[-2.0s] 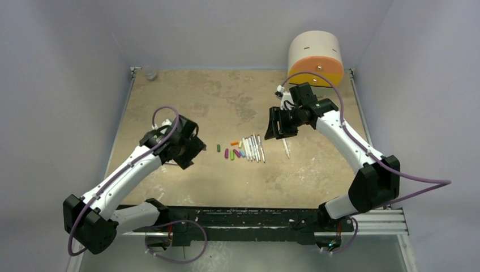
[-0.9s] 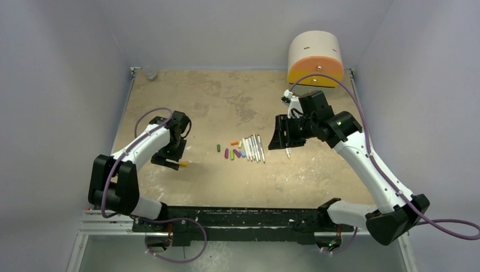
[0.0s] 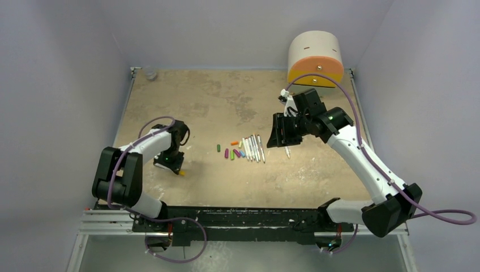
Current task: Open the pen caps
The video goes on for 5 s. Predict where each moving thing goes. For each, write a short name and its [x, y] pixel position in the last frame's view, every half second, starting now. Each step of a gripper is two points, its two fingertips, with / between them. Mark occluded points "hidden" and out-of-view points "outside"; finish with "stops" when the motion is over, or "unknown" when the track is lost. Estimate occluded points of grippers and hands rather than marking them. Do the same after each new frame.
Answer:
white pen body: [167, 168] hidden hidden [211, 119] [233, 107] [240, 106] [247, 106] [251, 108] stops
yellow pen cap: [181, 173] [193, 156] [199, 141] [216, 133] [236, 125] [243, 124] [250, 124] stops
robot's left gripper: [177, 172]/[177, 171] [189, 153]/[190, 153] [196, 137]/[198, 137] [214, 130]/[215, 130] [237, 119]/[237, 118] [244, 117]/[244, 116] [249, 119]/[249, 118] [253, 120]/[253, 120] [253, 123]/[256, 118] [256, 128]/[260, 122] [259, 127]/[259, 126]
robot's right gripper: [268, 145]/[277, 144] [267, 145]/[276, 145] [263, 141]/[271, 142] [251, 139]/[258, 140] [244, 115]/[249, 120] [244, 105]/[247, 111] [249, 102]/[251, 106] [248, 111]/[250, 113] stops

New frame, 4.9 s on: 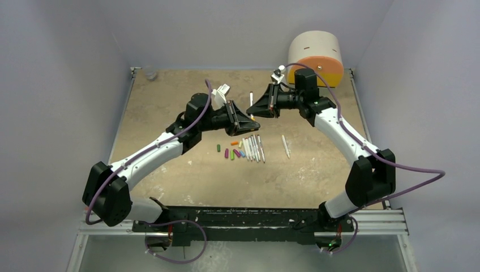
white pen body: [251, 107] [255, 87] [259, 66] [280, 112] [285, 132] [283, 137] [280, 139] [277, 141] [279, 141] [275, 146] [266, 147]
robot's left gripper: [259, 127]/[259, 126] [258, 128]/[258, 127] [249, 149]/[250, 148] [246, 150]/[248, 150] [237, 156]/[238, 155] [229, 155]/[231, 155] [221, 152]/[223, 152] [217, 153]/[219, 152] [214, 154]/[216, 154] [214, 156]/[215, 155] [215, 151]/[217, 150]
robot's right gripper: [247, 112]/[247, 113] [243, 97]/[243, 98] [254, 67]/[254, 68] [277, 115]/[278, 115] [283, 136]/[284, 136] [282, 139]/[283, 140] [278, 143]/[279, 143] [277, 144]/[278, 144] [279, 144]/[279, 144] [277, 143]/[280, 143] [275, 134]/[280, 134]

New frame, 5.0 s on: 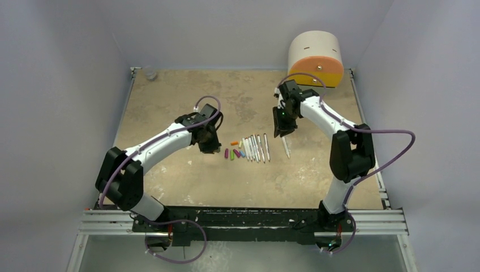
robot's left gripper: [215, 151]/[217, 151] [216, 149]/[218, 149] [217, 151]/[219, 151] [218, 153]/[220, 152] [221, 151]/[222, 151] [221, 151]/[223, 151] [222, 150]/[225, 149] [220, 149]/[225, 149] [216, 147]/[227, 146] [214, 143]/[228, 141] [212, 142]/[226, 141]
robot's right gripper: [276, 136]/[280, 136] [272, 128]/[280, 128] [272, 134]/[281, 134] [271, 137]/[280, 137] [271, 138]/[280, 138] [270, 139]/[280, 139] [270, 138]/[279, 138] [269, 144]/[277, 143] [267, 145]/[276, 145] [267, 144]/[276, 144] [272, 141]/[283, 141]

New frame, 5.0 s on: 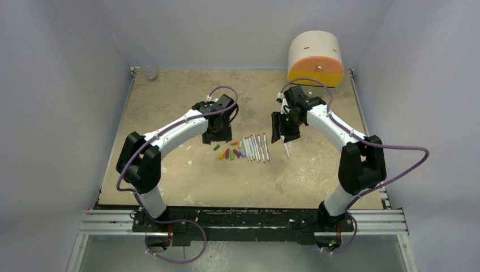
white pen body: [286, 147] [286, 147] [286, 147] [277, 147] [272, 148] stops
robot's left gripper: [212, 142]/[226, 141] [210, 144]/[224, 142] [210, 143]/[224, 142] [210, 144]/[224, 143] [210, 144]/[224, 143] [210, 144]/[224, 143] [209, 144]/[224, 143] [206, 137]/[222, 135] [190, 118]/[207, 114] [184, 124]/[201, 121] [187, 127]/[203, 124]
robot's right gripper: [273, 141]/[284, 141] [283, 141]/[293, 141] [284, 145]/[290, 145] [276, 146]/[278, 146] [271, 147]/[273, 147] [269, 147]/[273, 147] [263, 143]/[279, 143] [274, 121]/[294, 122] [311, 113]/[332, 120] [317, 120]/[337, 126] [323, 113]/[343, 119]

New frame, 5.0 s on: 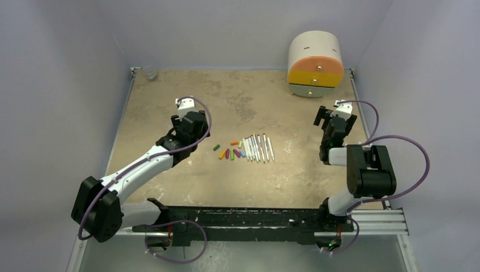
robot's left gripper: [186, 128]/[202, 125] [176, 132]/[194, 128] [159, 129]/[176, 123] [147, 137]/[163, 130] [154, 129]/[170, 125] stops

